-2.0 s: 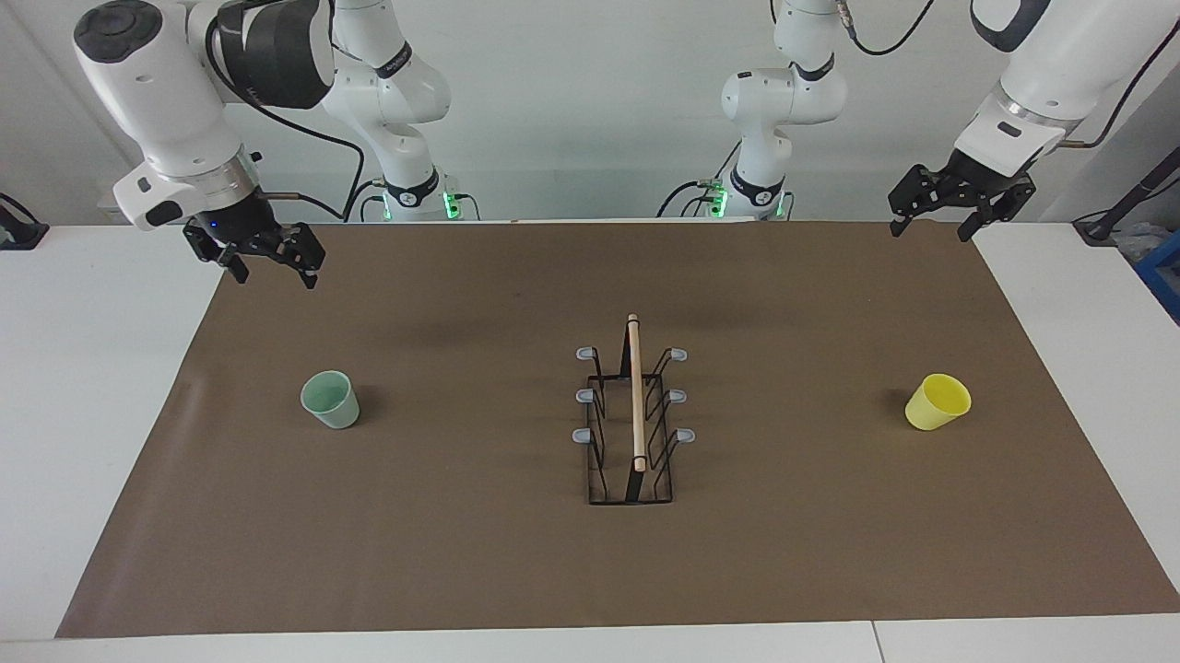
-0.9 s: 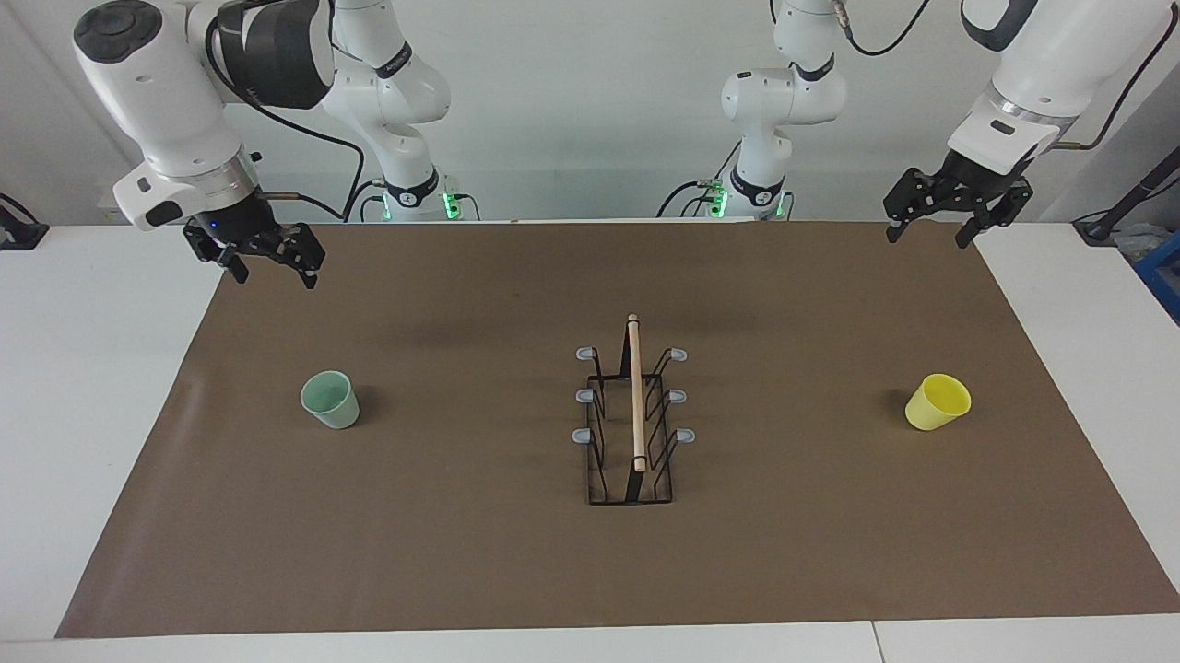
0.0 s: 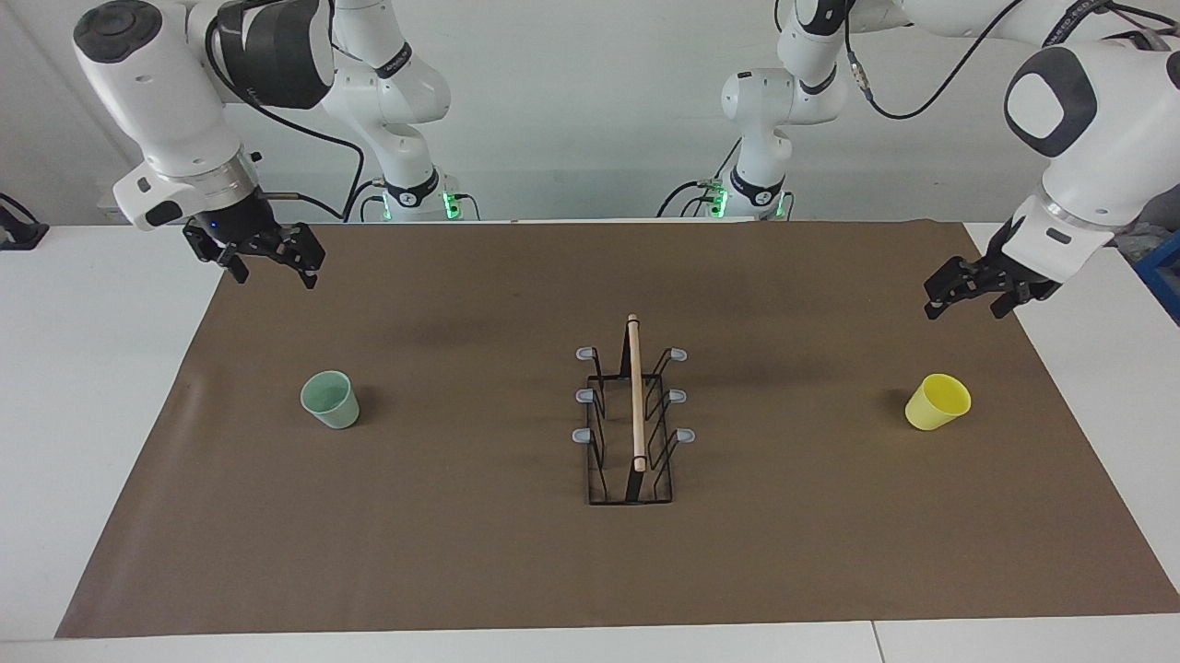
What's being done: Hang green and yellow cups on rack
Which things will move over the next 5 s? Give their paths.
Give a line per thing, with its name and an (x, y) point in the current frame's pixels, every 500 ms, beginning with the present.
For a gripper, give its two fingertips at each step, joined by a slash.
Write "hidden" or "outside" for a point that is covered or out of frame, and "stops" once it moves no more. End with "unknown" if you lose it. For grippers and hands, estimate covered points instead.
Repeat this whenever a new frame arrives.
robot's left gripper: (932, 300)/(994, 298) (957, 355)/(1018, 350) (1001, 398)/(1054, 384) (1017, 424)/(1053, 400) (1029, 430)/(1026, 391) (1016, 423)/(993, 381) (1008, 416)/(973, 376) (956, 418)/(918, 380) (947, 425)/(909, 390) (937, 429)/(900, 394) (939, 426)/(910, 400)
robot's right gripper: (246, 278)/(310, 284) (246, 278)/(310, 284) (250, 279)/(314, 284) (268, 285)/(331, 287) (270, 284)/(332, 286) (270, 284)/(332, 285) (270, 284)/(332, 286) (271, 280)/(333, 282) (273, 303)/(336, 306) (287, 395)/(348, 396) (324, 415)/(381, 399)

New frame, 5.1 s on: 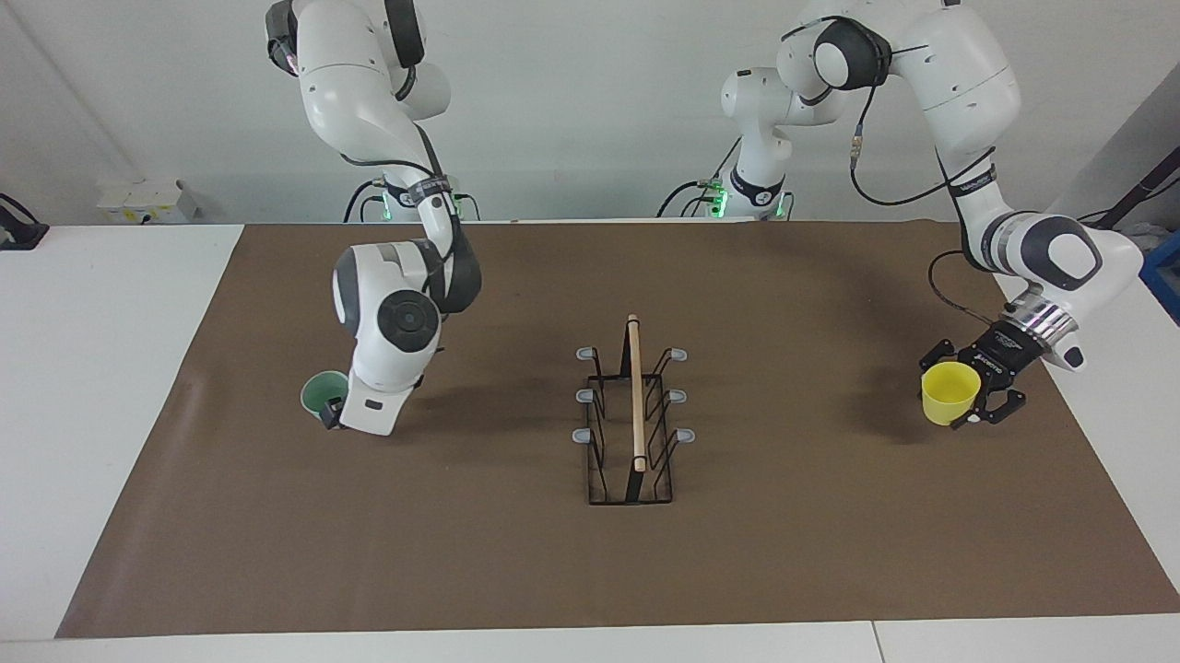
green cup: (330, 400) (330, 400) (330, 400) (325, 402) (334, 399) (354, 392) (373, 385) (415, 388) (460, 393) (484, 393) (491, 362)
yellow cup: (950, 392) (968, 386) (957, 365) (929, 347) (862, 354) (774, 372) (740, 350) (720, 338) (709, 345) (700, 353) (682, 360)
robot's left gripper: (949, 426)/(918, 400) (976, 422)/(947, 394) (975, 411)/(956, 382) (941, 385)/(936, 356) (871, 393)/(881, 364) (788, 405)/(812, 382) (738, 376)/(767, 359) (720, 362)/(750, 346) (705, 368)/(734, 353) (703, 378)/(729, 362) (692, 376)/(718, 361)
robot's right gripper: (338, 421)/(389, 398) (338, 425)/(364, 384) (332, 425)/(346, 382) (316, 429)/(326, 396) (320, 429)/(329, 397) (347, 419)/(362, 388) (369, 404)/(392, 375) (411, 411)/(441, 382) (447, 413)/(484, 382) (485, 414)/(516, 376) (490, 387)/(518, 346)

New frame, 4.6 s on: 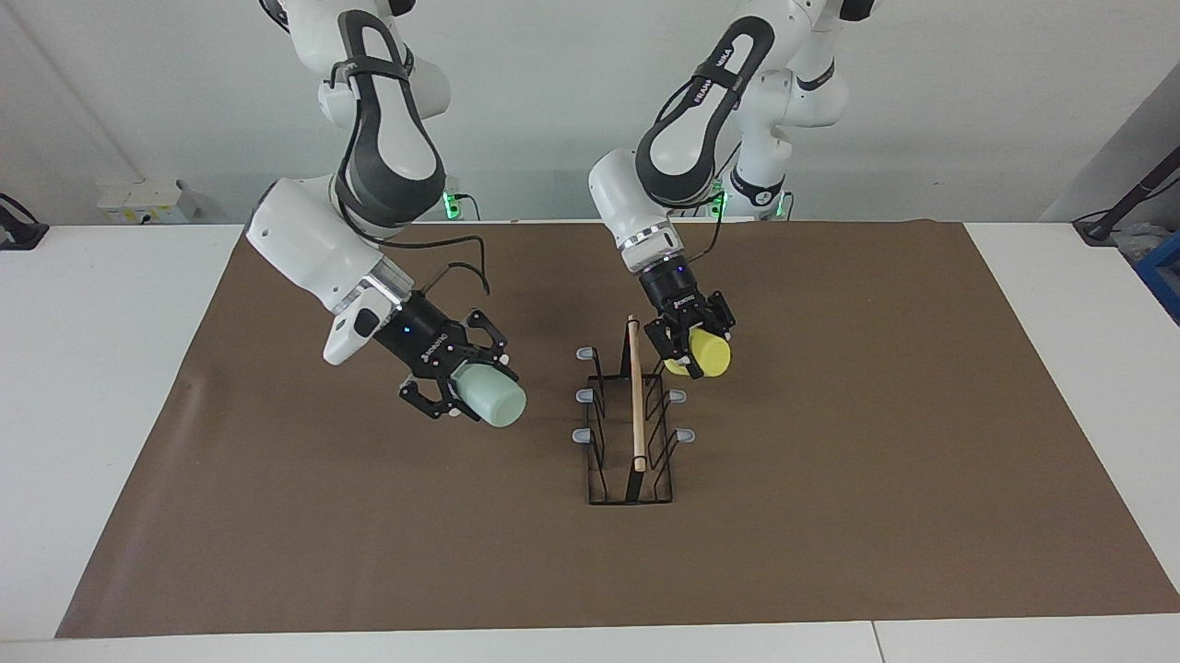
green cup: (487, 392) (492, 355) (505, 338) (540, 329) (578, 333) (592, 345) (594, 351) (590, 361) stops
yellow cup: (699, 354) (678, 362) (669, 368) stops
robot's left gripper: (699, 377)/(725, 362) (691, 374)/(718, 359) (681, 369)/(719, 344) (701, 363)/(749, 333) (765, 343)/(824, 330) (848, 289)/(913, 290) (890, 254)/(957, 259) (890, 234)/(956, 239) (887, 235)/(952, 241) (884, 243)/(948, 250) (883, 243)/(947, 250)
robot's right gripper: (484, 410)/(515, 370) (493, 382)/(520, 341) (514, 364)/(537, 320) (552, 356)/(575, 313) (581, 357)/(604, 319) (594, 372)/(617, 337) (592, 383)/(615, 349) (581, 393)/(611, 350) (566, 393)/(601, 351) (547, 379)/(587, 338) (481, 397)/(520, 363)

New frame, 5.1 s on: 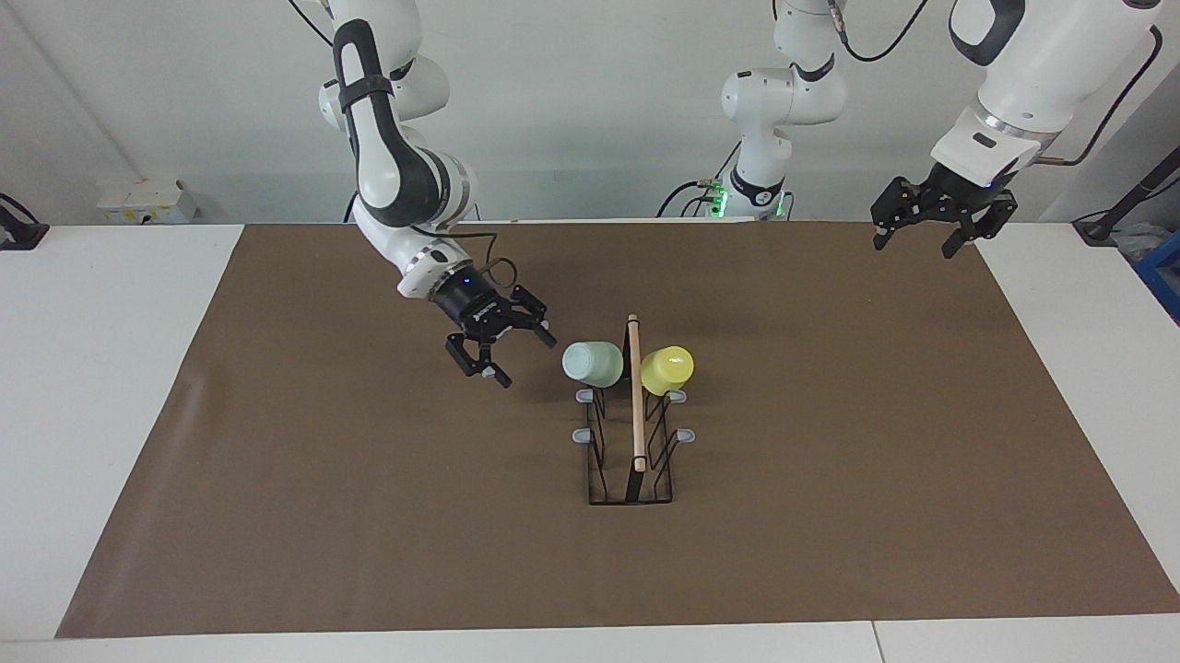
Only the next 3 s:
robot's right gripper: (466, 403)/(505, 369) (388, 430)/(421, 394) (310, 426)/(345, 386) (253, 375)/(310, 342) (268, 327)/(339, 318) (256, 262)/(325, 265) (239, 253)/(306, 258)

